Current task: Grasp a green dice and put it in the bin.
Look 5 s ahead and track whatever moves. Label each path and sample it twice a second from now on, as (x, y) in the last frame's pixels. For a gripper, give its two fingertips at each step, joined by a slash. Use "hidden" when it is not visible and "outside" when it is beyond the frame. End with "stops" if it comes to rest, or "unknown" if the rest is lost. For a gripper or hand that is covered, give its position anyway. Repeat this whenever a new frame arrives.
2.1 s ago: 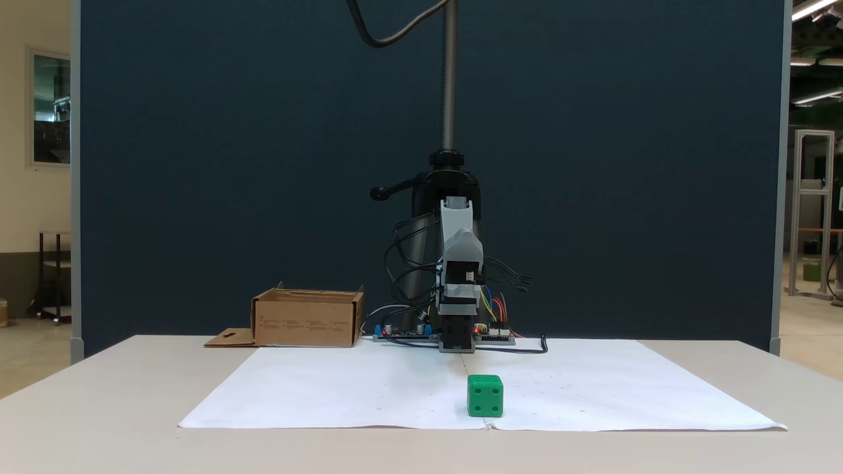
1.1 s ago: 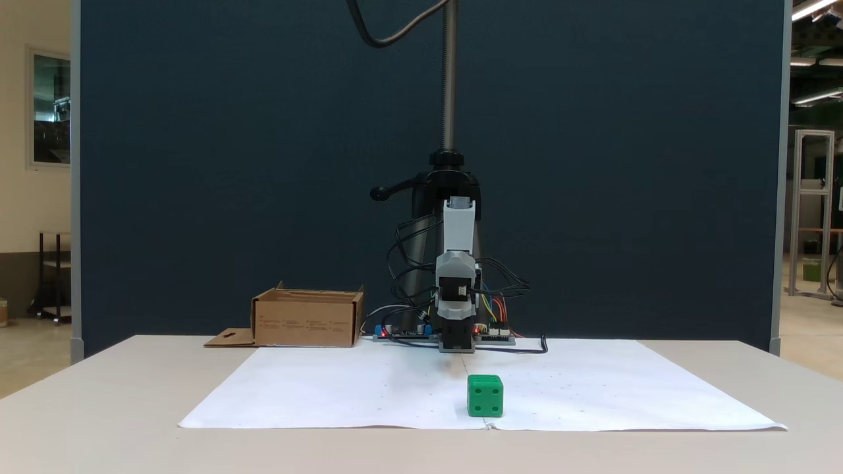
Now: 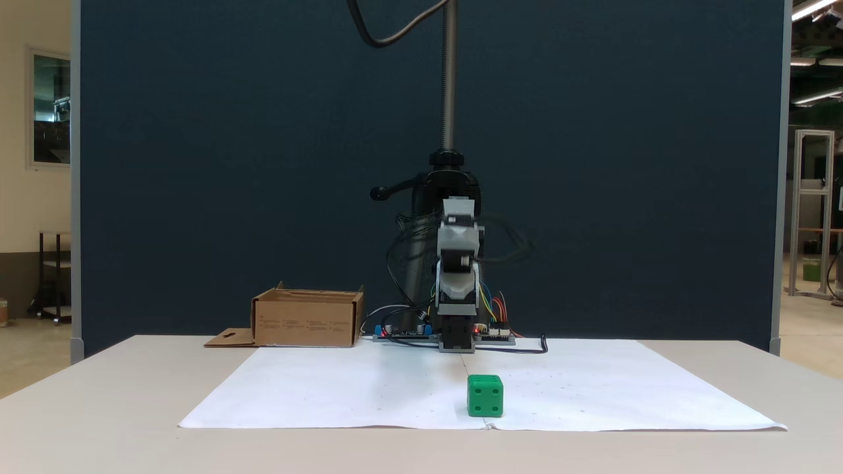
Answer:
green dice: (485, 396) (485, 396) (485, 396) (485, 396) (485, 396) (485, 396) (485, 396) (485, 396) (485, 396) (485, 396) (435, 352)
gripper: (460, 170)/(461, 213) (478, 187)/(477, 233) (486, 243)/(482, 276) (492, 283)/(483, 310) (507, 321)/(493, 341) (509, 355)/(493, 369) (512, 366)/(495, 383) (513, 380)/(497, 396) (510, 400)/(497, 410) (507, 402)/(494, 411) (496, 409)/(489, 415)

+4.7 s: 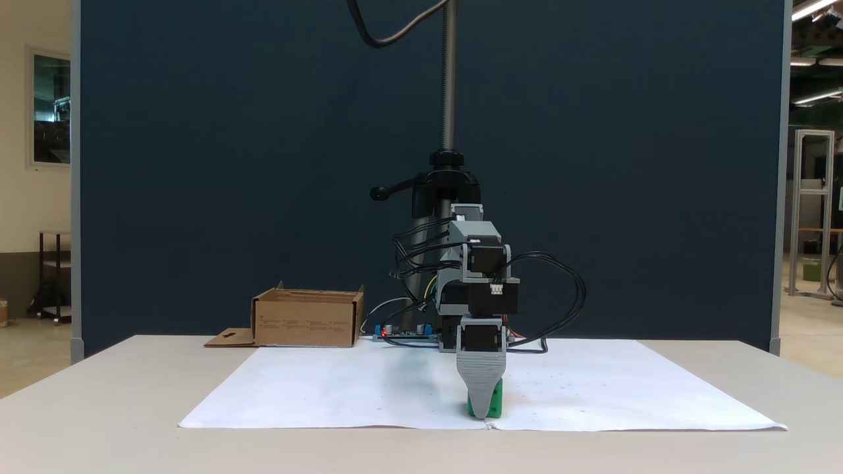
green dice: (485, 396) (401, 322) (320, 255) (299, 243) (305, 274) hidden hidden hidden hidden hidden hidden
gripper: (505, 405)/(494, 412) (440, 365)/(438, 374) (254, 207)/(266, 226) (246, 205)/(256, 219) (263, 257)/(271, 268) (256, 249)/(269, 266) (227, 151)/(239, 180) (332, 121)/(335, 170) (466, 238)/(462, 278) (462, 282)/(461, 320) (469, 253)/(469, 293)

